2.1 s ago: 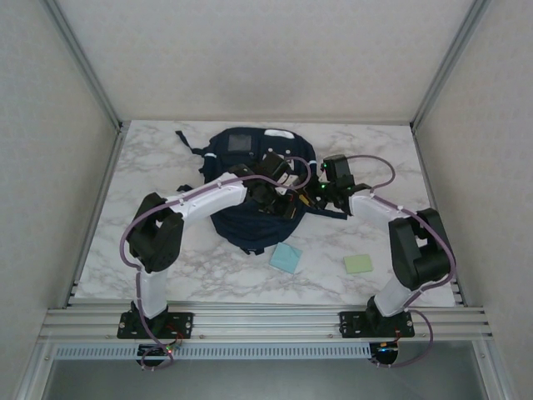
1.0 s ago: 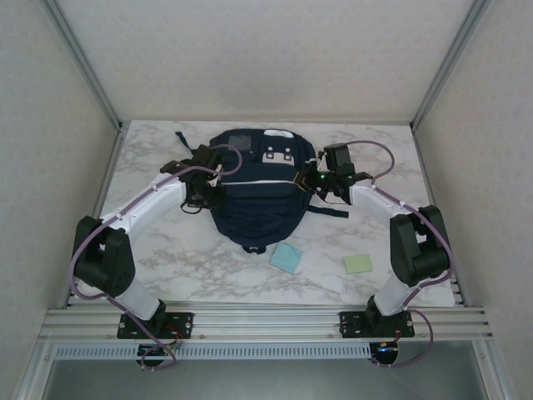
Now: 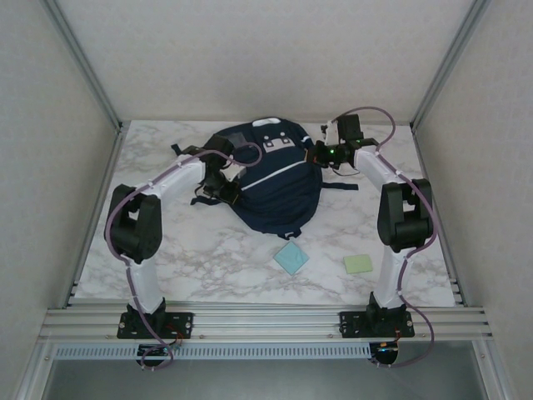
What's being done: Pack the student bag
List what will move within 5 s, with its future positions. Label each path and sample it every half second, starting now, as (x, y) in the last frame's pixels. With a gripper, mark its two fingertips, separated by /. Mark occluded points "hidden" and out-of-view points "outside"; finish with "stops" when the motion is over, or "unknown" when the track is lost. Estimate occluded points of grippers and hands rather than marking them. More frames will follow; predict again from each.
teal wallet: (291, 258) (291, 258) (291, 258) (291, 258) (291, 258) (299, 251) (323, 229) (333, 209) (322, 196) (306, 183) (281, 175)
left gripper: (239, 193)/(236, 198) (234, 175)/(232, 187) (232, 172)/(231, 185) (232, 172)/(232, 186) (231, 173)/(232, 186) (241, 170)/(241, 184) (270, 177)/(265, 190) (288, 186)/(280, 196) (281, 170)/(275, 178) (276, 157)/(272, 163) (277, 158)/(273, 163)
right gripper: (307, 153)/(307, 158) (311, 147)/(309, 159) (300, 180)/(301, 192) (285, 224)/(291, 233) (271, 267)/(280, 274) (283, 254)/(287, 261) (308, 226)/(309, 234) (321, 201)/(321, 209) (310, 186)/(312, 193) (298, 171)/(300, 178) (278, 161)/(287, 172)

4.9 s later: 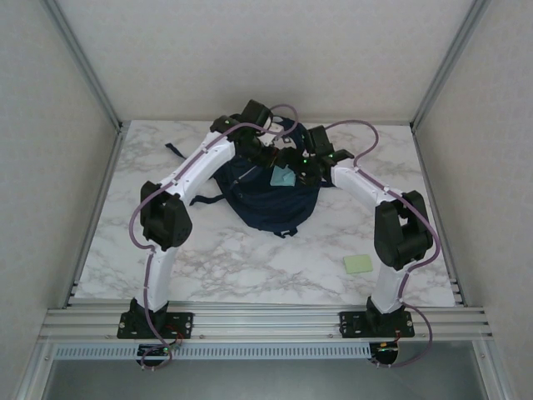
teal wallet: (283, 175) (274, 176) stops
light green card holder: (358, 263) (358, 263) (358, 263) (358, 263) (358, 263) (354, 255) (331, 214) (303, 182) (278, 171) (274, 170) hidden
left gripper: (277, 157)/(273, 162) (277, 158)/(274, 163) (277, 159)/(273, 164) (277, 159)/(273, 164) (277, 160)/(273, 165) (276, 159)/(273, 164) (275, 157)/(273, 162) (275, 154)/(272, 159) (275, 151)/(273, 156) (276, 146)/(274, 156) (253, 142)/(254, 158)
right gripper: (279, 160)/(286, 170) (276, 163)/(288, 178) (306, 170)/(305, 187) (322, 198)/(324, 219) (337, 227)/(344, 252) (346, 241)/(356, 268) (325, 202)/(334, 220) (299, 170)/(310, 187) (277, 159)/(291, 179) (278, 165)/(293, 182) (286, 177)/(312, 198)

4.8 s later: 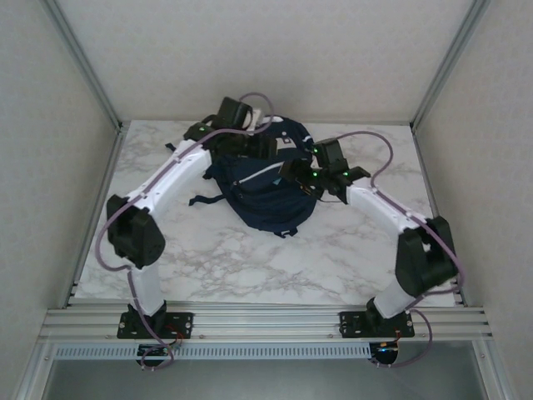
left gripper: (276, 140)/(274, 157) (220, 146)/(224, 158) (225, 152)/(230, 162) (228, 171)/(231, 177) (241, 186)/(243, 191) (242, 187)/(245, 192) (242, 187)/(244, 192) (241, 187)/(243, 192) (235, 183)/(238, 188) (232, 158)/(234, 163) (240, 163)/(242, 169)
right gripper: (281, 169)/(305, 190) (294, 189)/(322, 210) (285, 202)/(313, 222) (299, 192)/(319, 208) (310, 179)/(329, 191) (278, 195)/(292, 205) (270, 204)/(280, 210) (276, 213)/(282, 217) (300, 207)/(305, 211) (274, 206)/(278, 210) (253, 205)/(256, 210)

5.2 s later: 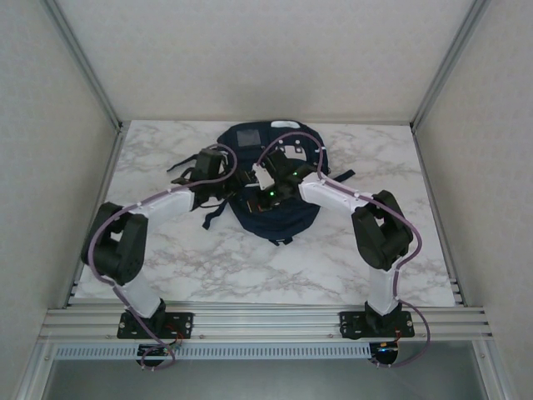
navy backpack: (273, 178) (268, 177) (264, 177) (259, 176) (255, 173) stops
left gripper: (246, 175)/(248, 180) (237, 166)/(239, 171) (228, 156)/(230, 162) (219, 147)/(222, 152) (231, 172)/(217, 194) (235, 190)/(217, 213) (238, 192)/(219, 214) (246, 194)/(225, 215) (197, 177)/(161, 186) (173, 189)/(128, 200) (171, 192)/(127, 204)
right gripper: (249, 204)/(252, 209) (257, 208)/(260, 213) (266, 212)/(269, 217) (274, 216)/(277, 221) (250, 213)/(253, 218) (252, 215)/(256, 220) (273, 200)/(276, 205) (281, 193)/(289, 202) (332, 195)/(353, 193) (348, 196)/(389, 199) (349, 195)/(394, 201)

